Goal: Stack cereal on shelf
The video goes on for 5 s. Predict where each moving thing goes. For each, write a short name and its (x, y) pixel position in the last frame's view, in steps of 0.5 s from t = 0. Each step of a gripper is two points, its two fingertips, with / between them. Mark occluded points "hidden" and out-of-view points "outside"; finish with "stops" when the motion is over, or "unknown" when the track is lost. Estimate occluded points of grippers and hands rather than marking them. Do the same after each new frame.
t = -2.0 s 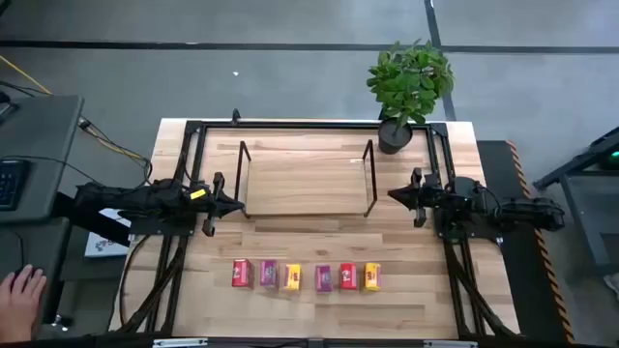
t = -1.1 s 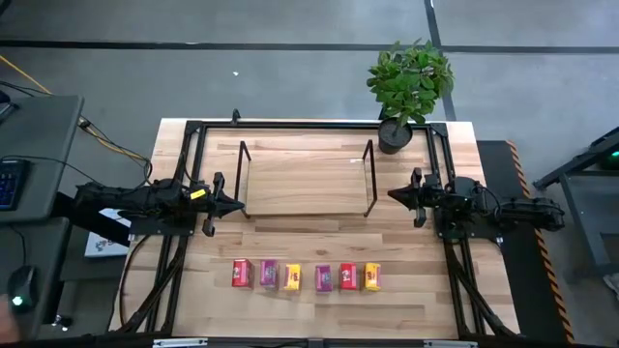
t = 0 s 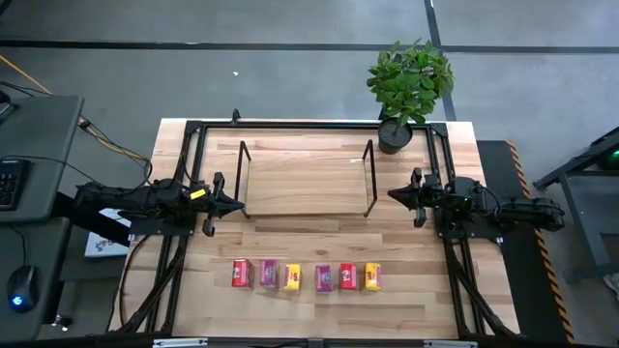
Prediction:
red cereal box: (242, 274) (242, 274) (242, 274) (242, 274) (242, 274) (242, 274) (242, 274) (238, 275) (232, 278) (226, 281) (219, 285)
robot's left gripper: (245, 205)/(245, 206) (245, 205)/(245, 206) (243, 202)/(243, 203) (246, 210)/(239, 225) (241, 265)/(226, 280) (242, 274)/(227, 284) (248, 274)/(233, 280) (251, 273)/(236, 279) (246, 271)/(231, 279) (234, 274)/(221, 283) (225, 282)/(218, 287)

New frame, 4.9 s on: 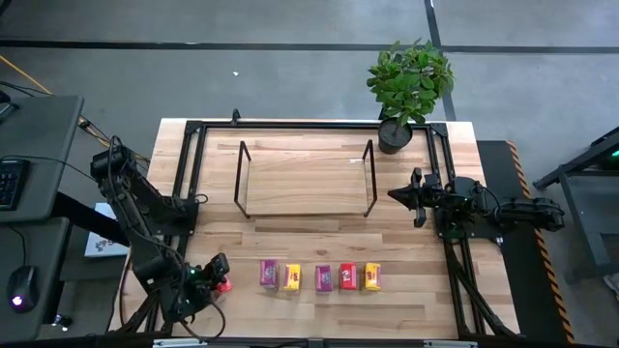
red cereal box: (220, 285) (225, 272) (258, 210) (271, 167) (270, 161) (265, 167) stops
robot's left gripper: (226, 281)/(218, 287) (224, 284)/(222, 285) (255, 217)/(254, 219) (276, 131)/(276, 134) (271, 148)/(272, 151) (265, 153)/(265, 155) (265, 152)/(265, 158) (267, 155)/(267, 168) (263, 150)/(264, 163) (269, 197)/(265, 211) (265, 217)/(261, 233)

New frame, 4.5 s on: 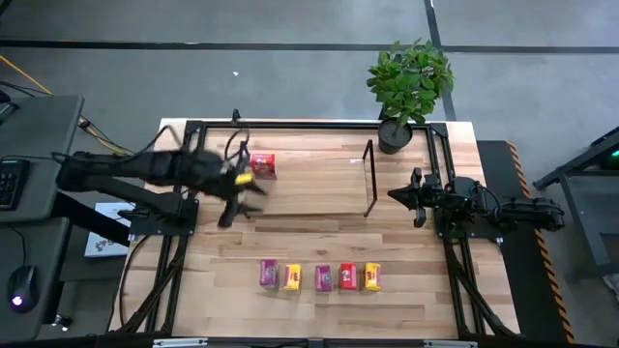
robot's left gripper: (269, 197)/(265, 211) (265, 217)/(261, 233) (266, 206)/(264, 222) (265, 200)/(264, 215) (265, 210)/(261, 225) stops
robot's right gripper: (387, 193)/(387, 193) (388, 189)/(388, 189) (407, 193)/(407, 192) (355, 236)/(355, 236) (365, 255)/(372, 244) (368, 276)/(384, 271) stops

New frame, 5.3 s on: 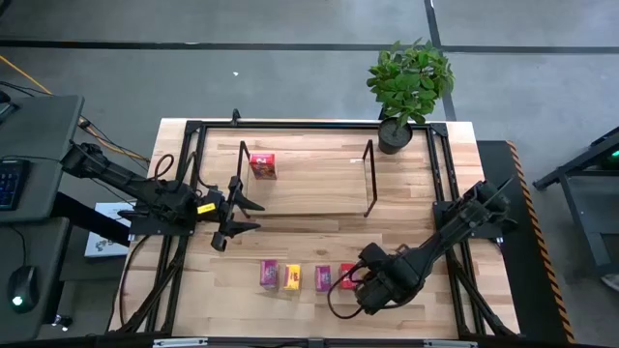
yellow cereal box: (374, 276) (349, 239) (323, 202) (297, 164) stops
robot's right gripper: (373, 278)/(381, 271) (344, 243)/(348, 235) (307, 182)/(309, 175) (298, 168)/(298, 161) (294, 172)/(293, 165) (295, 169)/(296, 157) (290, 170)/(291, 158) (294, 170)/(295, 158) (291, 163)/(292, 151) (290, 167)/(291, 154) (305, 182)/(305, 171)

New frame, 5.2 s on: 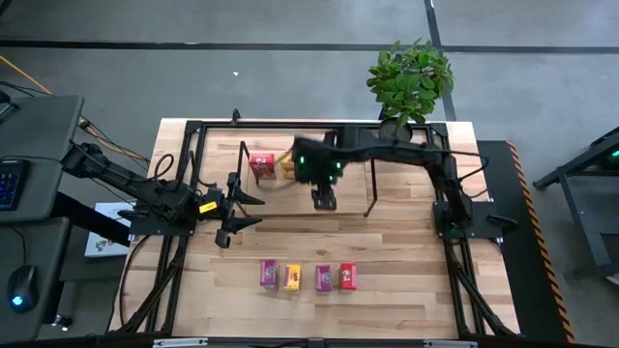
robot's left gripper: (265, 204)/(263, 219) (265, 204)/(263, 219) (265, 204)/(263, 219) (265, 204)/(263, 219) (278, 224)/(276, 240) (256, 228)/(262, 239) (257, 230)/(263, 246) (249, 243)/(265, 253) (252, 255)/(270, 265) (257, 258)/(276, 267) (257, 260)/(275, 268)
robot's right gripper: (314, 201)/(313, 189) (335, 228)/(335, 213) (349, 243)/(352, 227) (357, 234)/(358, 222) (352, 242)/(351, 230) stops

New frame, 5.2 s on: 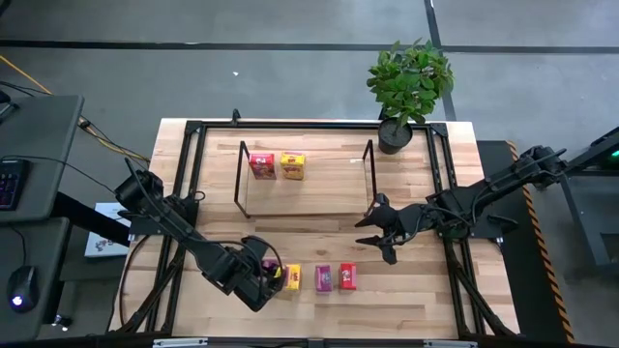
purple cereal box: (269, 274) (271, 274) (268, 274) (266, 274) (268, 274) (269, 274) (272, 275) (269, 274) (264, 231) (316, 191) (326, 175)
robot's left gripper: (259, 261)/(278, 269) (262, 260)/(279, 270) (258, 261)/(275, 272) (259, 258)/(277, 267) (259, 263)/(277, 272) (261, 262)/(278, 274) (262, 263)/(278, 276) (260, 268)/(271, 278) (259, 226)/(265, 233) (313, 181)/(314, 190) (325, 171)/(325, 179)

